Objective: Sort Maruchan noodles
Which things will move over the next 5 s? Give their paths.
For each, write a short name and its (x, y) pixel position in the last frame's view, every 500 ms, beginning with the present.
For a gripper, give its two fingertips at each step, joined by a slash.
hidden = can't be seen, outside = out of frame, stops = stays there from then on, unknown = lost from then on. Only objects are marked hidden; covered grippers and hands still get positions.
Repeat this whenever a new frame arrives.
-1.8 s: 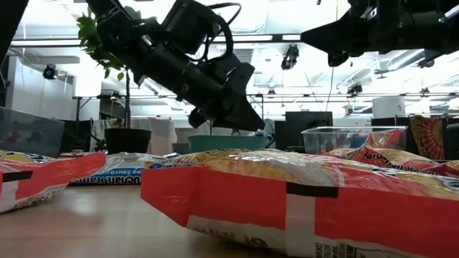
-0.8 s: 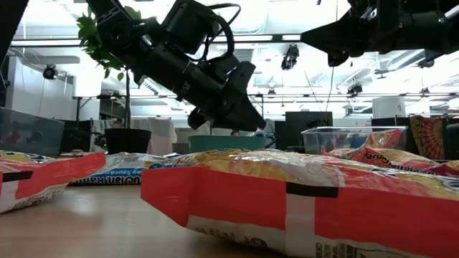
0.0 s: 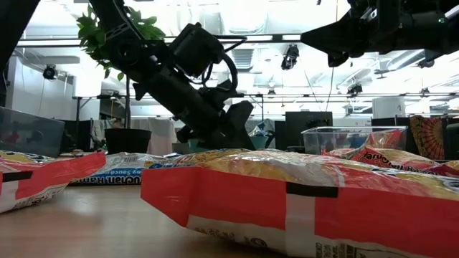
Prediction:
red ramen packet: (222, 158) (222, 158) (225, 157) (234, 130) (205, 39) (98, 33) (23, 74) (1, 112) (8, 123) (14, 134) (11, 147)
translucent gray plastic bin: (26, 136) (26, 136) (26, 136) (26, 136) (26, 136) (26, 136) (26, 136) (26, 136) (35, 136) (47, 136) (47, 136)
robot's left gripper: (238, 153)/(253, 152) (237, 167)/(253, 166) (247, 170)/(256, 169) (251, 124)/(252, 124) outside outside outside (13, 111)/(13, 111) (32, 116)/(36, 118) (48, 96)/(54, 98) (133, 73)/(141, 69)
robot's right gripper: (300, 39)/(299, 39) (299, 39)/(299, 39) (299, 39)/(299, 39) (300, 37)/(300, 37) (300, 29)/(300, 29) stops

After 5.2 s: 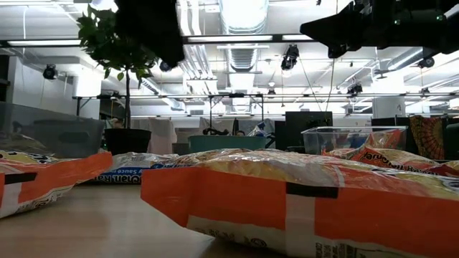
blue soy sauce ramen packet: (179, 161) (179, 161) (179, 161) (179, 161) (196, 150) (224, 130) (226, 130) (226, 130) (224, 128) (216, 118) (224, 93)
robot's left gripper: (178, 67)/(183, 62) (179, 132)/(186, 133) (171, 154)/(187, 158) (167, 164)/(176, 168) (203, 137)/(203, 137) (231, 101)/(231, 101) (233, 101)/(233, 101) (234, 101)/(234, 101) (233, 101)/(233, 101) (220, 68)/(221, 68) (188, 50)/(192, 48)
robot's right gripper: (299, 29)/(299, 29) (298, 31)/(298, 31) (298, 40)/(298, 40) (298, 41)/(298, 41) (299, 42)/(299, 42) (302, 37)/(300, 40) (286, 62)/(282, 70) (253, 107)/(251, 107) (234, 125)/(234, 125) (225, 110)/(225, 110) (229, 82)/(229, 82)

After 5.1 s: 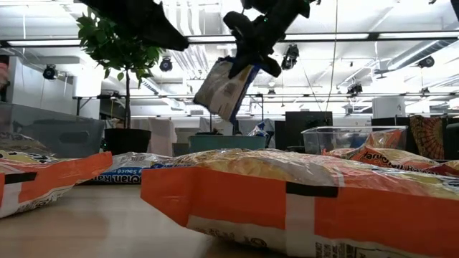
blue soy sauce ramen packet: (227, 87) (236, 107) (240, 128) (239, 135) (234, 137) stops
orange ramen packet: (382, 161) (382, 161) (382, 161) (382, 161) (382, 161) (382, 161) (382, 161) (367, 162) (326, 163) (319, 163) (319, 163)
robot's left gripper: (185, 48)/(188, 45) (179, 43)/(182, 40) (179, 43)/(182, 41) (179, 44)/(182, 41) (177, 47)/(179, 45) (176, 51)/(178, 49) (176, 51)/(178, 49) (176, 51)/(178, 49) (186, 50)/(187, 46) (237, 69)/(239, 68) (279, 126)/(280, 127)
robot's right gripper: (232, 78)/(232, 78) (242, 100)/(242, 100) (236, 122)/(236, 123) (236, 129)/(241, 131) (245, 109)/(254, 114) (271, 94)/(277, 98) (349, 114)/(345, 119) (376, 153)/(373, 155) (304, 121)/(305, 122) (357, 131)/(358, 132) (382, 140)/(387, 145)

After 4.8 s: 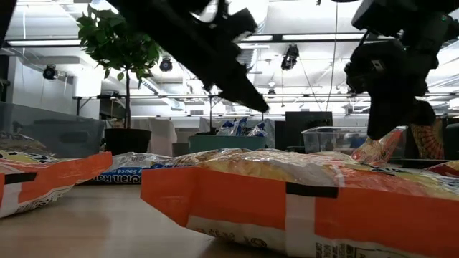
orange ramen packet: (319, 163) (319, 163) (319, 162) (316, 160) (308, 151) (304, 136) (309, 101) (324, 94) (346, 111) (361, 138) (361, 141)
robot's left gripper: (267, 107)/(269, 108) (274, 141)/(274, 142) (270, 171)/(271, 173) (269, 174)/(270, 176) (268, 173)/(269, 175) (261, 139)/(262, 140) (238, 53)/(238, 52) (193, 22)/(193, 20) (182, 14)/(182, 12) (182, 18)/(181, 16) (181, 19)/(181, 17)
robot's right gripper: (374, 136)/(375, 138) (374, 139)/(391, 156) (350, 146)/(373, 176) (315, 147)/(334, 175) (296, 148)/(305, 160) (297, 123)/(297, 123) (299, 84)/(299, 84) (316, 80)/(317, 80) (340, 102)/(340, 102) (360, 134)/(360, 134) (359, 137)/(361, 137)

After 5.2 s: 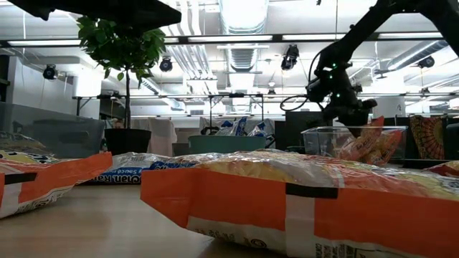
blue soy sauce ramen packet: (128, 168) (128, 168) (128, 168) (128, 168) (128, 168) (128, 168) (128, 169) (133, 164) (172, 137) (213, 105) (241, 78)
robot's left gripper: (181, 19)/(181, 17) (181, 22)/(181, 21) (184, 29)/(184, 27) (199, 68)/(200, 66) (182, 92)/(182, 90) (169, 120)/(170, 118) (148, 154)/(147, 158) (157, 171)/(157, 173) (190, 130)/(190, 130) (253, 45)/(253, 45) (260, 41)/(260, 41)
robot's right gripper: (362, 136)/(366, 134) (353, 110)/(360, 108) (317, 68)/(321, 71) (310, 57)/(307, 65) (317, 27)/(312, 34) (320, 31)/(316, 37) (322, 33)/(317, 39) (322, 32)/(317, 38) (321, 32)/(316, 38) (317, 21)/(310, 29) (304, 33)/(287, 40)

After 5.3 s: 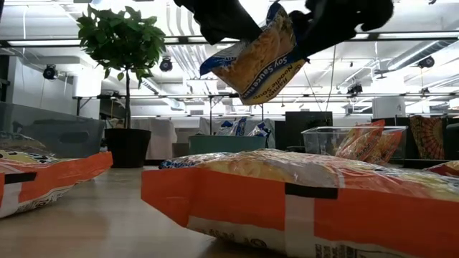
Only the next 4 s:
blue soy sauce ramen packet: (257, 62) (258, 63) (257, 52) (245, 59) (232, 83) (218, 107) (207, 127) (207, 129) (206, 131)
robot's left gripper: (262, 38)/(262, 38) (262, 39)/(262, 38) (229, 18)/(228, 13) (196, 9)/(200, 7) (168, 10)/(172, 9) stops
robot's right gripper: (290, 60)/(275, 63) (275, 61)/(271, 63) (268, 49)/(268, 50) (251, 56)/(253, 57) (226, 94)/(228, 96) (211, 121)/(213, 122) (210, 120)/(214, 122) (203, 114)/(216, 122) (208, 118)/(219, 123)

